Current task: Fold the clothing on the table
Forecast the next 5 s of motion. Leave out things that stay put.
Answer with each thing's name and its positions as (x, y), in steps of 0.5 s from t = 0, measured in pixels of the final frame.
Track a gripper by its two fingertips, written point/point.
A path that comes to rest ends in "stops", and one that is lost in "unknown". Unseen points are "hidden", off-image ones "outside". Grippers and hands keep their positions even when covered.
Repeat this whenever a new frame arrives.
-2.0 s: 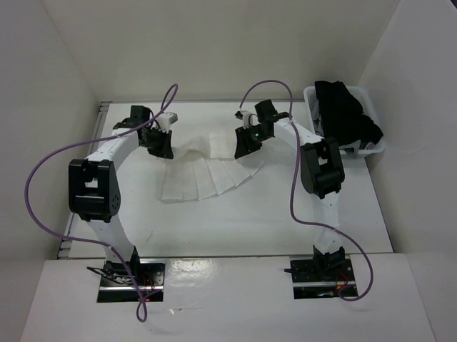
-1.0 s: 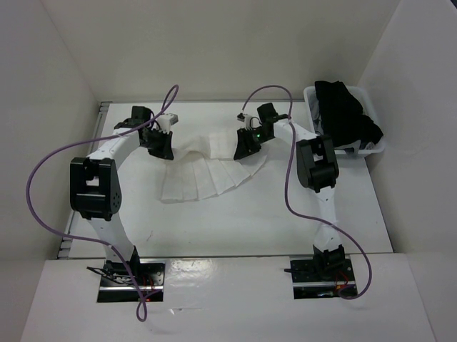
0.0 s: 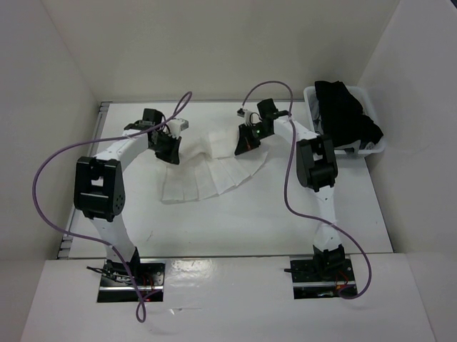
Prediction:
white pleated skirt: (210, 166) (216, 168) (221, 175) (224, 185) (229, 192) (228, 167) (226, 151) (221, 158) (220, 160) stops
robot's left gripper: (178, 162)/(178, 162) (178, 164)/(178, 164) (178, 161)/(178, 161) (179, 171)/(179, 171) (186, 184)/(186, 184) (187, 142)/(187, 142) (185, 132)/(185, 132) (181, 182)/(189, 190) (172, 176)/(187, 189) (176, 182)/(191, 192) (180, 178)/(195, 187)
robot's right gripper: (236, 154)/(236, 154) (246, 134)/(246, 134) (251, 134)/(251, 134) (259, 147)/(259, 147) (265, 156)/(265, 156) (253, 118)/(253, 118) (253, 108)/(253, 108) (265, 146)/(276, 142) (261, 146)/(276, 140) (229, 152)/(241, 144) (233, 159)/(247, 152)

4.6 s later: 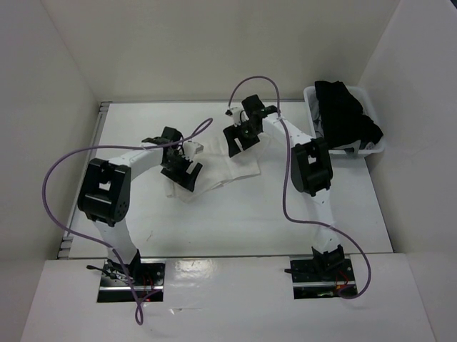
white pleated skirt: (220, 160) (220, 164) (221, 171) (226, 179) (232, 186) stops
robot's left gripper: (177, 180)/(193, 190) (181, 180)/(195, 189) (191, 188)/(204, 201) (193, 200)/(203, 213) (191, 171)/(202, 187) (174, 185)/(187, 196) (175, 176)/(187, 186) (182, 183)/(189, 189) (185, 198)/(185, 198) stops
robot's right gripper: (230, 156)/(242, 149) (235, 158)/(249, 151) (241, 163)/(256, 153) (253, 179)/(267, 167) (253, 172)/(267, 159) (254, 176)/(267, 162) (260, 174)/(274, 161) (260, 175)/(274, 162) (260, 175)/(275, 162) (270, 151)/(287, 143) (277, 151)/(290, 143)

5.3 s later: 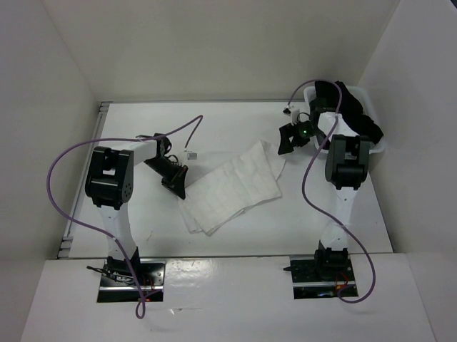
white pleated skirt: (233, 190) (233, 190) (232, 190) (231, 191) (230, 186) (227, 177) (219, 182) (214, 188) (211, 194) (208, 196) (207, 197)
robot's left gripper: (184, 198)/(184, 198) (184, 198)/(184, 198) (184, 198)/(184, 198) (183, 199)/(183, 199) (183, 199)/(183, 199) (184, 190)/(184, 190) (184, 189)/(184, 189) (185, 190)/(185, 190) (185, 190)/(185, 190) (185, 190)/(185, 190) (167, 179)/(175, 181)
robot's right gripper: (278, 153)/(290, 147) (274, 156)/(282, 150) (266, 169)/(271, 165) (269, 176)/(269, 175) (269, 172)/(269, 172) (262, 149)/(262, 149) (223, 171)/(223, 171) (213, 189)/(213, 189) (199, 198)/(199, 197) (194, 207)/(196, 195) (219, 182)/(223, 166)

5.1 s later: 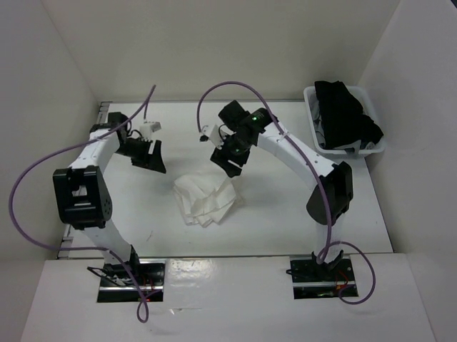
robot's left gripper: (155, 169)/(167, 172) (140, 177)/(153, 178) (133, 179)/(145, 179) (134, 180)/(146, 179) (134, 180)/(146, 180) (135, 181)/(146, 181) (135, 182)/(147, 181) (136, 182)/(147, 182) (175, 173)/(182, 178) (192, 197)/(196, 199) (192, 194)/(196, 195)
robot's right gripper: (229, 177)/(235, 163) (220, 182)/(226, 170) (219, 178)/(220, 177) (216, 189)/(216, 189) (201, 181)/(204, 172) (204, 193)/(207, 183) (208, 209)/(210, 202) (207, 205)/(209, 198) (243, 164)/(249, 153) (267, 179)/(277, 171) (284, 180)/(295, 175)

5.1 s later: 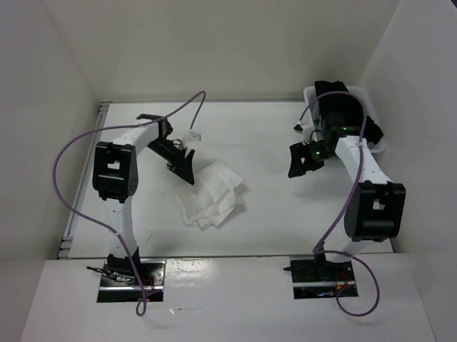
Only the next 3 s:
robot's left gripper: (188, 180)/(194, 183) (116, 156)/(139, 159) (78, 177)/(104, 170) (87, 175)/(111, 171) stops
robot's right gripper: (289, 176)/(301, 171) (320, 169)/(344, 167) (332, 166)/(358, 167) stops

